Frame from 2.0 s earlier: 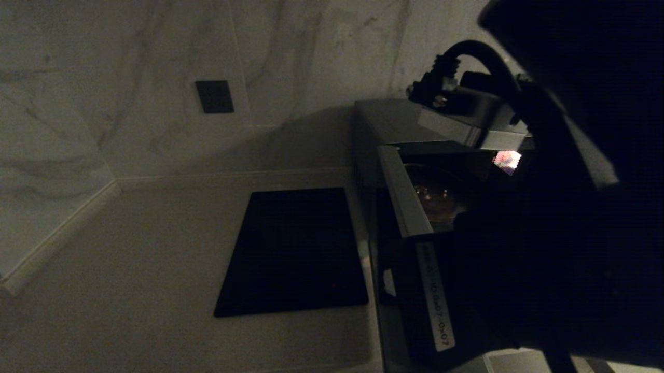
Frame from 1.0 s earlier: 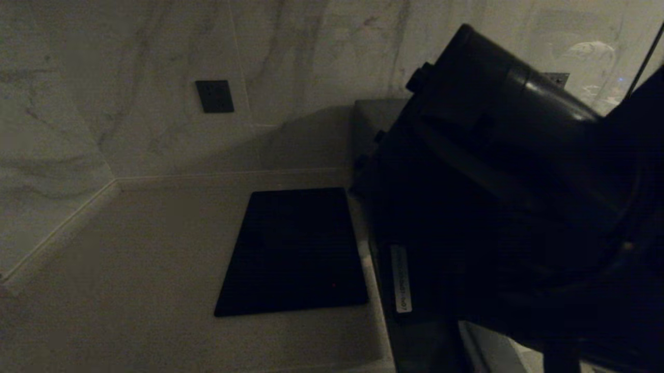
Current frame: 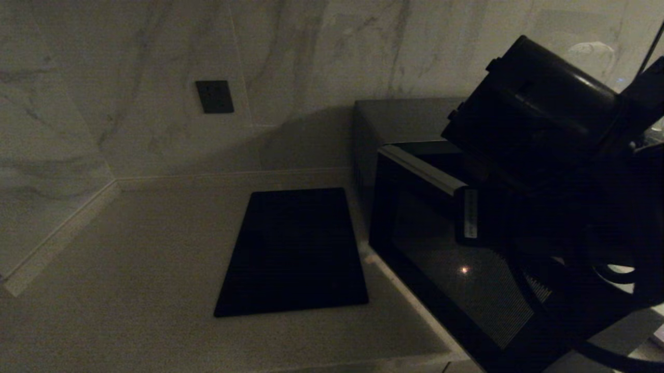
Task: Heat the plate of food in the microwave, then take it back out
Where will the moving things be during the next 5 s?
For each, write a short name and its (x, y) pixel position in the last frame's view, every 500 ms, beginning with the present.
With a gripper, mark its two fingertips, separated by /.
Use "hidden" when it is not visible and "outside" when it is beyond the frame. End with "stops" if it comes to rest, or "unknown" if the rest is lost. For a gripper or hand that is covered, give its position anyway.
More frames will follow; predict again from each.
microwave door with dark glass: (468, 269) (486, 254) (495, 237) (496, 224) (492, 212) (488, 205) (481, 200) (475, 196) stops
right gripper: (472, 249)/(493, 259) (502, 233)/(523, 242) (519, 220)/(538, 227) (516, 208)/(535, 214) (502, 195)/(521, 202) (496, 189)/(515, 195) (497, 183)/(515, 189) (498, 176)/(517, 182) (498, 170)/(517, 176) (521, 154)/(539, 161) outside

